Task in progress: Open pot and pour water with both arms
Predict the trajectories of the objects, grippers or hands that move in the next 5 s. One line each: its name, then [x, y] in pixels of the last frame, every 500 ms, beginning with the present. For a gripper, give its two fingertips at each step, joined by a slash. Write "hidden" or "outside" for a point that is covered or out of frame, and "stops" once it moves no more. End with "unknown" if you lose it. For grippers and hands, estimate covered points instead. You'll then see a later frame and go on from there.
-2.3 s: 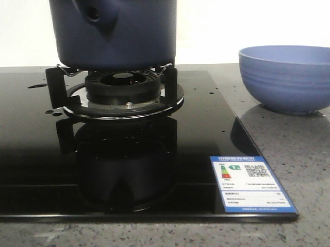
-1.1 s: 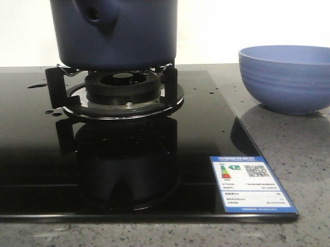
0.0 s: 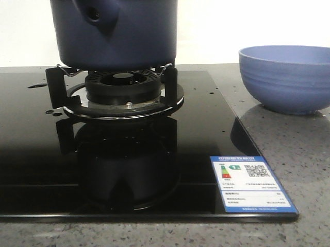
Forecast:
light blue ribbed bowl: [289, 79] [289, 79] [289, 79] [289, 79] [293, 78] [293, 53] [285, 20] hidden hidden hidden hidden

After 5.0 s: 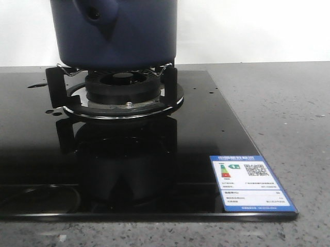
light blue ribbed bowl: hidden hidden hidden hidden hidden hidden [304, 63] [303, 77] [309, 83] stops
right gripper: outside outside outside outside outside outside outside [329, 66]/[329, 69] [329, 69]/[329, 73] [326, 56]/[329, 64] outside

